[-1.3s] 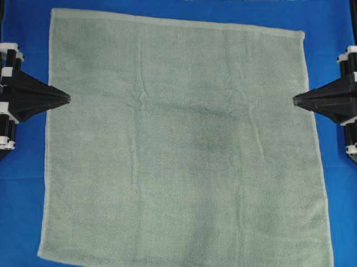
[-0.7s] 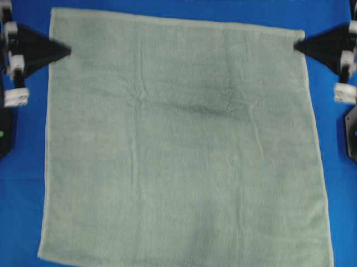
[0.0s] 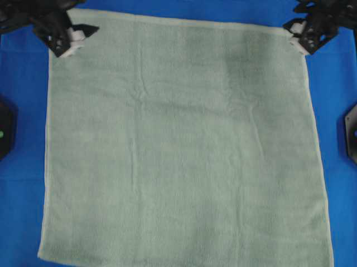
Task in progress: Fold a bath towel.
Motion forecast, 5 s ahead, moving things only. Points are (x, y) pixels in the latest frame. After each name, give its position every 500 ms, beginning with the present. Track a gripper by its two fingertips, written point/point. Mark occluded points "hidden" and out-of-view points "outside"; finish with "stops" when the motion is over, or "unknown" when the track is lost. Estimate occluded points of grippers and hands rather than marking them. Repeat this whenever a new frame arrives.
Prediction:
light green bath towel: (183, 144) (183, 143) (183, 143) (183, 142) (184, 151) (184, 180) (184, 193) (183, 197) (183, 201) stops
robot's left gripper: outside/(106, 28) outside/(109, 29) (95, 20)/(100, 30) (91, 15)/(94, 21) (83, 25)/(86, 31) (80, 138)/(81, 144) (78, 236)/(77, 243) (86, 265)/outside (87, 256)/outside (87, 230)/outside (81, 147)/(81, 179)
robot's right gripper: (278, 28)/(296, 1) (266, 37)/(282, 12) (269, 32)/(276, 22) (277, 23)/(284, 14) (293, 29)/(301, 19) (293, 132)/(296, 120) (301, 222)/(301, 209) (295, 253)/(294, 239) outside/(286, 249) (284, 239)/(285, 205) (288, 155)/(300, 126)

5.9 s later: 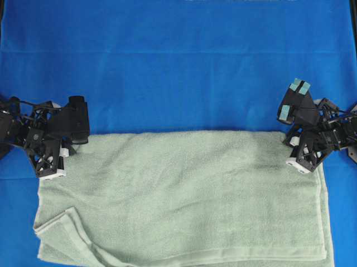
light green bath towel: (183, 201) (183, 200) (181, 163) (198, 145) (199, 137) (235, 153) (232, 154) (195, 140) (181, 133) stops
robot's left gripper: (77, 140)/(78, 147) (78, 138)/(79, 145) (51, 129)/(52, 138) (54, 164)/(54, 174) (100, 248)/(98, 261) outside outside (86, 175)/(88, 183) (71, 149)/(74, 155) (60, 129)/(72, 160) (54, 118)/(57, 155)
robot's right gripper: (282, 145)/(288, 132) (281, 142)/(287, 130) (316, 129)/(320, 112) (315, 75)/(325, 58) outside outside (322, 13)/outside (231, 2)/outside outside (211, 3)/outside (254, 23)/outside

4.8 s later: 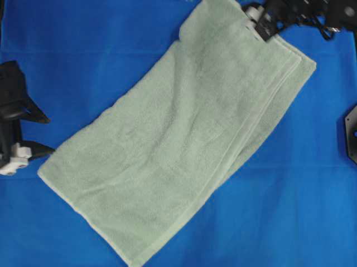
light green bath towel: (179, 132) (179, 132) (179, 132) (179, 132) (182, 132) (164, 142) (152, 151) stops
robot's left gripper: (54, 119)/(59, 155) (55, 118)/(57, 155) (55, 118)/(57, 155) (55, 118)/(57, 155) (55, 118)/(57, 155) (57, 119)/(59, 156) (57, 123)/(57, 161) (58, 123)/(57, 162) (64, 125)/(58, 166) (72, 177)/(47, 212) (99, 192)/(75, 220)
robot's right gripper: (240, 9)/outside (254, 33)/(278, 8) (255, 47)/(276, 26) (263, 46)/(272, 37) (270, 40)/(282, 30) (208, 97)/(217, 85) (174, 142)/(182, 130) (166, 149)/(175, 135) (166, 158)/(182, 125) (199, 130)/(217, 98) (209, 124)/(226, 93)

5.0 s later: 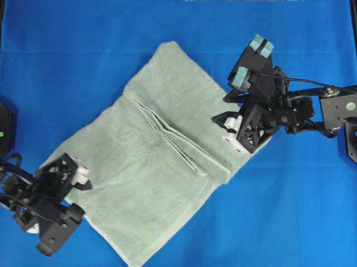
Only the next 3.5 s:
light green bath towel: (153, 151) (154, 151) (155, 150) (186, 126) (192, 118) stops
robot's left gripper: (98, 191)/(74, 220) (103, 195)/(88, 212) (105, 192)/(99, 198) (160, 124)/(155, 132) (214, 85)/(209, 92) (244, 68)/(224, 101) (230, 62)/(220, 101) (181, 77)/(177, 122)
robot's right gripper: (208, 124)/(226, 93) (213, 120)/(231, 90) (219, 126)/(236, 95) (260, 125)/(276, 92) (274, 125)/(288, 92) (273, 125)/(288, 92) (273, 124)/(288, 90) (281, 110)/(292, 70)

